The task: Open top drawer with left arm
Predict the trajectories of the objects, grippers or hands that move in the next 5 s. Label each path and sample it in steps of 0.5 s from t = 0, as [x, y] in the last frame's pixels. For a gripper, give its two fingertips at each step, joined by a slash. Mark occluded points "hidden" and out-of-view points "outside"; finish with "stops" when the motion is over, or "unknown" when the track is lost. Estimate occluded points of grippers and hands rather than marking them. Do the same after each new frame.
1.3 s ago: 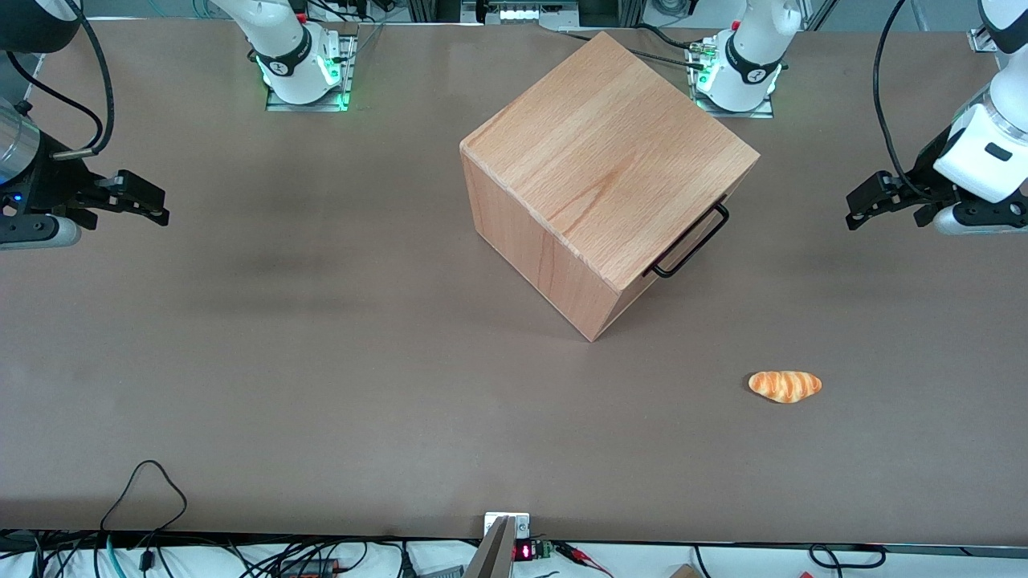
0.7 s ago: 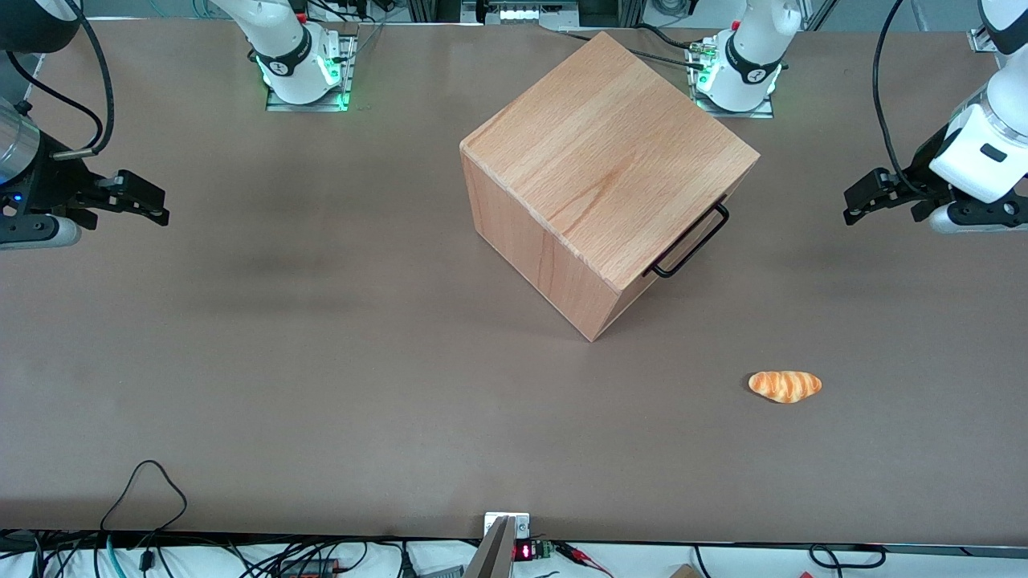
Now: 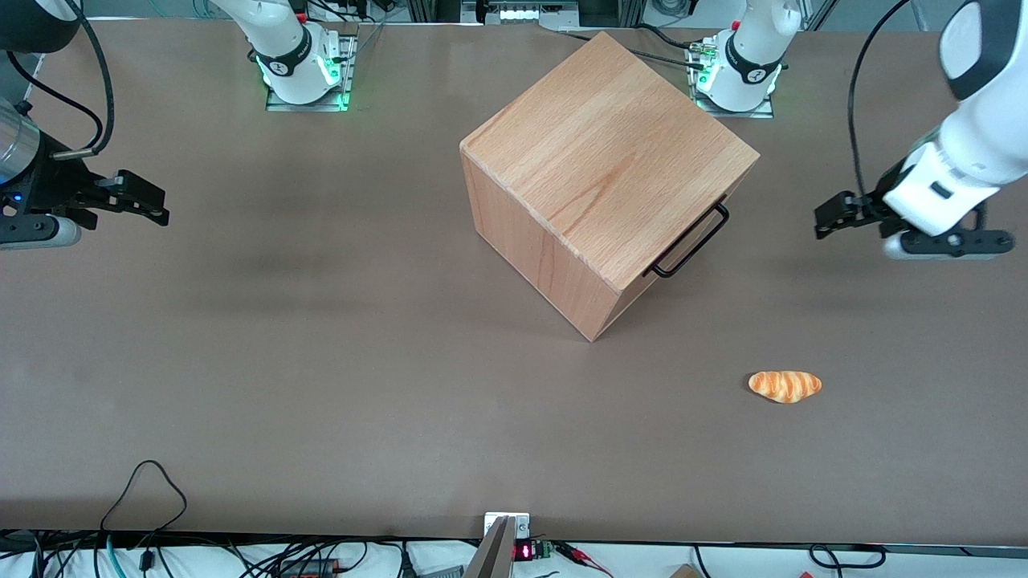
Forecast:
wooden top drawer with black handle: [631, 191] [631, 191] [631, 191] [631, 191] [631, 191] [631, 191] [647, 207] [706, 260] [727, 278] stops
right gripper: [818, 238]/[816, 226] [766, 243]/[767, 232] [720, 243]/[723, 232] [694, 236]/[699, 225] [692, 241]/[696, 229] [691, 245]/[696, 234] [709, 260]/[714, 250] [783, 297]/[788, 286] [828, 319]/[830, 309] [858, 292]/[860, 282] [878, 239]/[878, 228]

